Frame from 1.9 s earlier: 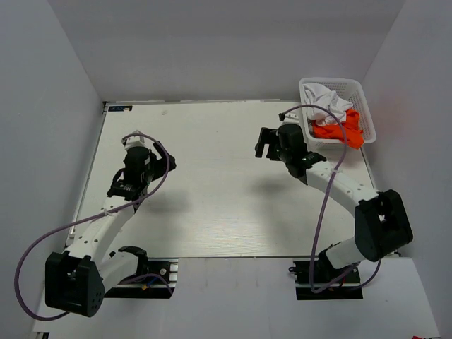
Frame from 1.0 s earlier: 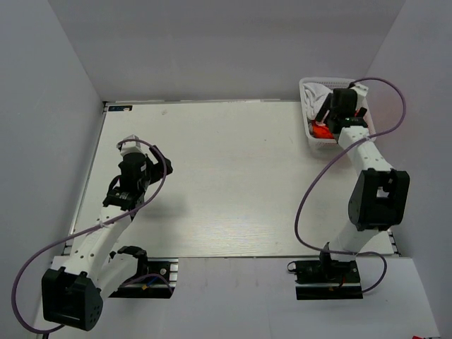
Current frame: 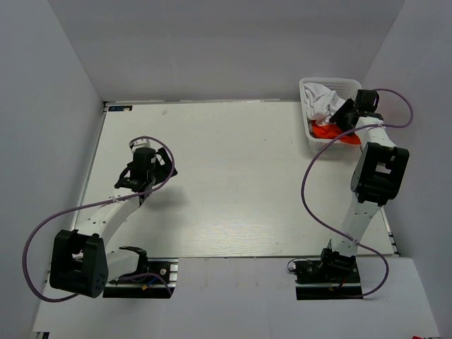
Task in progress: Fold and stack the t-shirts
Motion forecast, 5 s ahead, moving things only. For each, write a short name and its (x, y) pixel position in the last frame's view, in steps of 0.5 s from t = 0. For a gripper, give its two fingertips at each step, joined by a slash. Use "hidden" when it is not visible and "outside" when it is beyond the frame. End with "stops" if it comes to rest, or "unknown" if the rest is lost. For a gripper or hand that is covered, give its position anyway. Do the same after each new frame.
orange t-shirt: (340, 127) (340, 120) (343, 105) (349, 94) (343, 82) (308, 78) (244, 146) (211, 182) (211, 182) (210, 180) (205, 150)
robot's left gripper: (153, 176)/(173, 168) (155, 175)/(175, 167) (155, 171)/(175, 163) (155, 171)/(175, 163) (156, 171)/(176, 163) (156, 171)/(176, 162) (152, 174)/(172, 165) (153, 188)/(173, 177) (165, 203)/(181, 193) (174, 189)/(174, 189) (138, 131)/(138, 131)
robot's right gripper: (331, 121)/(340, 128) (337, 113)/(337, 113) (362, 52)/(362, 52) (368, 36)/(368, 36) (371, 20)/(371, 20) outside (240, 108)/(241, 108) (254, 142)/(272, 142) (236, 175)/(253, 168) (248, 162)/(248, 162) (280, 113)/(280, 113)

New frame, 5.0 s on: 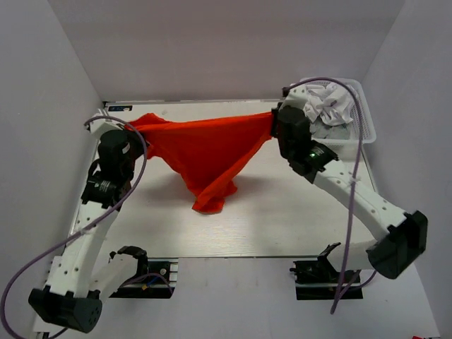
orange t-shirt: (205, 150) (201, 136) (214, 158) (209, 174) (201, 184) (201, 183) (203, 176) (208, 162) (208, 157) stops
robot's left gripper: (140, 133)/(140, 133) (113, 116)/(113, 116) (111, 104)/(111, 104) (152, 148)/(172, 140) (150, 153)/(169, 144) (155, 163)/(173, 154) (165, 150)/(182, 140) (173, 134)/(190, 125) (154, 178)/(172, 163) (151, 234)/(165, 220) (160, 216)/(160, 216)
robot's right gripper: (278, 116)/(278, 116) (308, 87)/(308, 87) (314, 77)/(314, 77) (261, 125)/(274, 124) (251, 136)/(271, 135) (243, 161)/(262, 161) (255, 137)/(273, 141) (260, 120)/(277, 124) (253, 133)/(272, 135) (262, 141)/(281, 146) (267, 153)/(287, 158)

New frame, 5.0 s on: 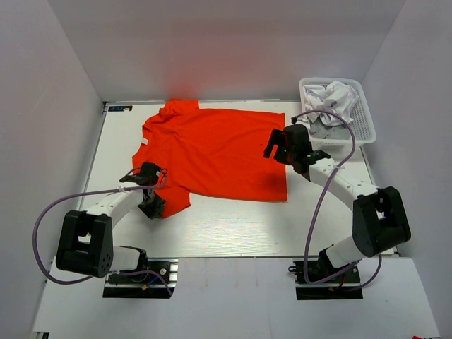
orange t-shirt: (208, 157) (207, 157) (207, 157) (209, 154) (211, 149) (212, 144) (214, 142) (214, 141) (213, 142) (210, 168) (210, 176)
robot's left gripper: (160, 216)/(160, 216) (163, 222)/(163, 222) (166, 224)/(166, 224) (173, 191)/(173, 191) (173, 154)/(173, 154) (170, 135)/(170, 135) (171, 127)/(171, 127) (158, 123)/(176, 113) (155, 163)/(172, 153) (151, 198)/(168, 184) (147, 172)/(165, 157)
robot's right gripper: (266, 151)/(286, 157) (274, 193)/(295, 199) (280, 200)/(284, 201) (281, 190)/(281, 190) (279, 170)/(279, 170) (280, 156)/(280, 156) (281, 151)/(281, 151) (270, 140)/(288, 145) (260, 156)/(279, 160) (266, 181)/(286, 185) (269, 163)/(290, 166)

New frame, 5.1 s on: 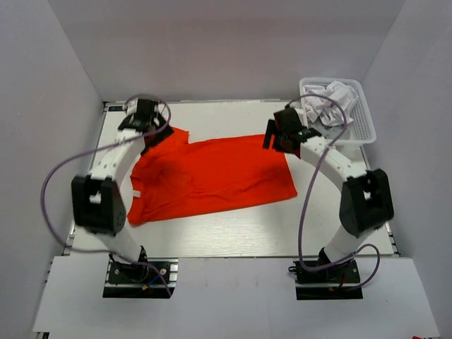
orange t-shirt: (210, 176) (210, 176) (210, 176) (210, 176) (210, 176) (210, 177) (210, 181) (211, 188) stops
robot's left gripper: (148, 148)/(166, 135) (153, 126)/(171, 119) (156, 129)/(167, 125) (163, 127)/(163, 127) (162, 130)/(162, 130) (162, 131)/(162, 131) (156, 150)/(156, 150) (153, 176)/(153, 176) (148, 204)/(151, 200) (145, 206)/(160, 187) (171, 190)/(187, 176)
robot's right gripper: (269, 145)/(290, 149) (266, 124)/(285, 127) (270, 126)/(289, 129) (266, 127)/(284, 130) (271, 132)/(279, 134) (274, 136)/(274, 136) (278, 139)/(278, 139) (284, 149)/(284, 149) (285, 159)/(287, 160) (279, 160)/(296, 164) (261, 165)/(277, 167)

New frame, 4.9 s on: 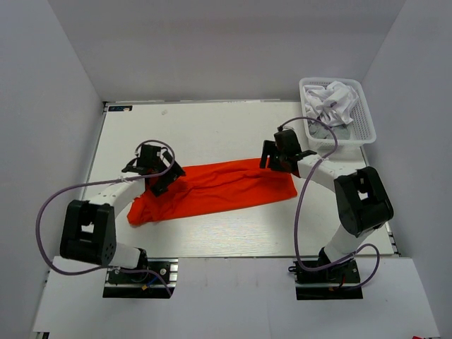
orange t-shirt: (211, 190) (211, 190) (211, 191) (211, 191) (212, 182) (213, 168) (213, 164) stops
robot's left gripper: (168, 189)/(184, 175) (187, 186)/(205, 176) (193, 194)/(212, 186) (161, 189)/(180, 176) (159, 173)/(175, 161) (207, 115)/(222, 107) (214, 112)/(227, 105) (192, 94)/(211, 89) (179, 212)/(198, 204) (191, 229)/(198, 226) (198, 222)/(198, 222)
robot's right gripper: (261, 164)/(277, 166) (260, 165)/(277, 168) (264, 175)/(281, 179) (265, 171)/(282, 174) (255, 179)/(271, 181) (217, 236)/(224, 224) (213, 240)/(220, 223) (217, 229)/(227, 211) (231, 233)/(243, 216) (232, 234)/(243, 222) (235, 224)/(235, 224)

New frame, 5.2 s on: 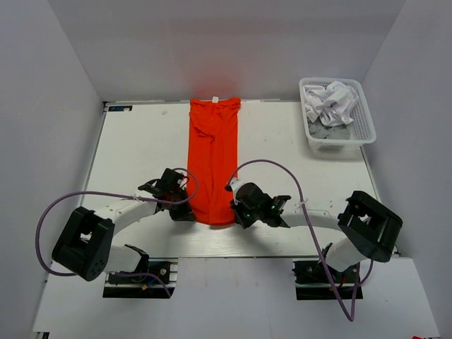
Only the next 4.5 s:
orange t-shirt: (213, 162) (213, 148) (213, 139) (213, 138) (213, 138) (213, 138) (213, 138) (217, 143) (227, 170) (227, 181)
robot's left gripper: (195, 218)/(195, 218) (197, 173)/(197, 173) (198, 146)/(198, 146) (200, 142)/(200, 142) (178, 117)/(196, 109) (179, 180)/(197, 172) (192, 173)/(194, 172) (194, 177)/(194, 177) (195, 181)/(195, 181) (197, 175)/(197, 175)
robot's right gripper: (236, 220)/(236, 220) (228, 174)/(228, 174) (228, 141)/(228, 141) (227, 139)/(227, 139) (224, 131)/(242, 126) (230, 170)/(247, 167) (229, 174)/(242, 172) (237, 177)/(237, 177) (251, 183)/(251, 183) (256, 182)/(256, 182)

